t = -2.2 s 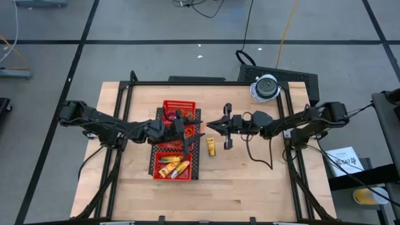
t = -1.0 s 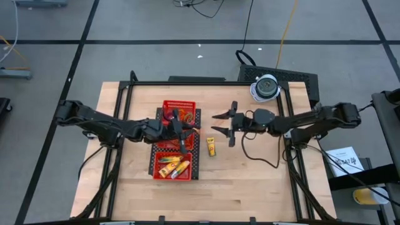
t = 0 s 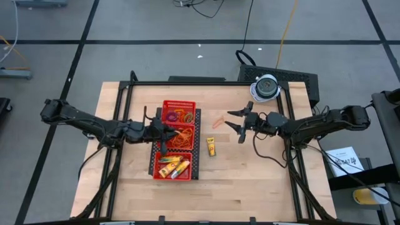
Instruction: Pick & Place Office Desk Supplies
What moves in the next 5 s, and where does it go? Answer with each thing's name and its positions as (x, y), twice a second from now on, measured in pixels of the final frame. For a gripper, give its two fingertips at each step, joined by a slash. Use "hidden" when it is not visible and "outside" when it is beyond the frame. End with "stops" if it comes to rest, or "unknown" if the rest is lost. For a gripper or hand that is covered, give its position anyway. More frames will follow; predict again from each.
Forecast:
orange rubber band: (181, 134) (183, 135) (185, 137) (183, 142) stops
robot's left gripper: (182, 132)/(182, 132) (181, 130)/(183, 135) (182, 129)/(184, 137) (182, 129)/(183, 140) (181, 125)/(183, 139) (178, 119)/(181, 133) (179, 115)/(183, 129) stops
robot's right gripper: (225, 121)/(227, 113) (225, 121)/(227, 113) (225, 121)/(227, 113) (225, 121)/(227, 113) (225, 121)/(227, 113) (225, 125)/(226, 117) (216, 147)/(216, 140) (215, 159)/(214, 153) (223, 141)/(224, 134) (222, 146)/(223, 136) (222, 148)/(223, 139)

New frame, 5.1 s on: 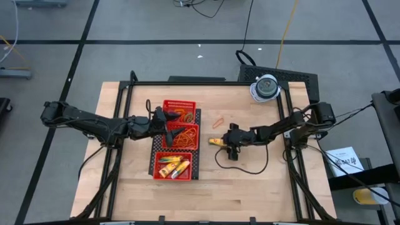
yellow glue tube: (217, 142) (217, 134) (215, 120) (214, 117) (213, 118) (213, 118) (213, 118) (202, 132) (190, 150) (179, 164) (175, 166)
robot's left gripper: (181, 116)/(186, 128) (181, 116)/(186, 128) (182, 116)/(186, 124) (193, 116)/(198, 126) (205, 116)/(210, 126) (207, 112)/(212, 121) (208, 115)/(210, 118) (206, 115)/(207, 117) (191, 132)/(190, 134) (171, 163)/(170, 165) (172, 155)/(171, 162)
robot's right gripper: (222, 147)/(223, 139) (221, 143)/(221, 139) (221, 122)/(222, 119) (218, 119)/(219, 116) (217, 120)/(219, 116) (217, 120)/(219, 117) (217, 120)/(219, 117) (223, 117)/(228, 111) (236, 115)/(242, 108) stops

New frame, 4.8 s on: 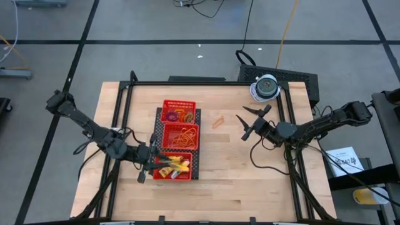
yellow glue tube: (178, 167) (170, 164) stops
orange rubber band: (218, 122) (218, 122) (218, 122) (218, 122) (218, 122) (222, 126) (221, 127) (220, 128) (219, 129) (219, 129) (216, 132)
robot's left gripper: (171, 161)/(170, 167) (172, 151)/(171, 159) (169, 128)/(172, 136) (171, 121)/(174, 129) (171, 120)/(174, 127) (171, 120)/(174, 127) (172, 119)/(175, 126) (175, 122)/(177, 129) stops
robot's right gripper: (237, 115)/(242, 107) (233, 118)/(238, 110) (223, 123)/(225, 116) (217, 127)/(219, 120) (222, 132)/(223, 128) (222, 131)/(222, 130) (220, 128)/(220, 128) (221, 127)/(222, 119) (221, 133)/(222, 125) (223, 132)/(223, 131) (215, 132)/(215, 131)

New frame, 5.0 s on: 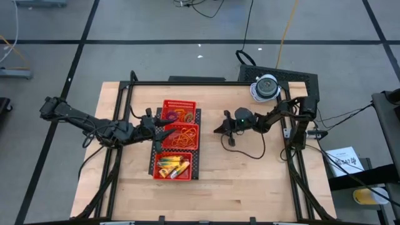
orange rubber band: (216, 132) (212, 130) (211, 132) (211, 133) (211, 134) (212, 135) (212, 138) (212, 137) (211, 138) (209, 139) (207, 139)
robot's left gripper: (175, 122)/(177, 129) (175, 117)/(177, 124) (187, 123)/(189, 130) (208, 135)/(208, 143) (212, 131)/(213, 140) (213, 129)/(214, 138) (213, 129)/(214, 137) (213, 130)/(214, 138) (213, 135)/(213, 144) (213, 133)/(213, 142) (213, 131)/(214, 140)
robot's right gripper: (215, 132)/(215, 131) (211, 129)/(211, 129) (215, 128)/(215, 128) (214, 132)/(214, 132) (214, 137)/(214, 137) (214, 138)/(214, 138) (214, 140)/(214, 140) (213, 137)/(213, 137) (214, 135)/(214, 135) (213, 138)/(213, 138) (212, 138)/(212, 138)

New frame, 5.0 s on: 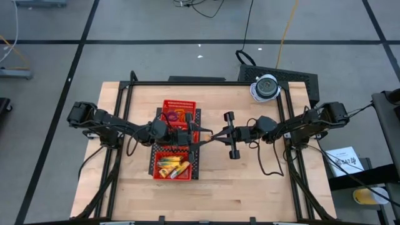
orange rubber band: (207, 139) (205, 138) (198, 136) (185, 133) (181, 128) (185, 131) stops
robot's left gripper: (213, 131)/(214, 140) (213, 140)/(213, 140) (206, 135)/(206, 135) (191, 135)/(191, 135) (183, 126)/(184, 130) (183, 124)/(186, 136) (163, 128)/(159, 144) (154, 121)/(154, 136) (151, 124)/(150, 138) (153, 127)/(152, 141) (157, 131)/(154, 145)
robot's right gripper: (212, 138)/(212, 138) (211, 139)/(211, 139) (210, 137)/(210, 130) (215, 137)/(215, 129) (215, 136)/(215, 129) (215, 137)/(215, 129) (224, 134)/(224, 126) (241, 123)/(242, 115) (245, 122)/(246, 115) (249, 119)/(250, 112) (249, 118)/(250, 113)

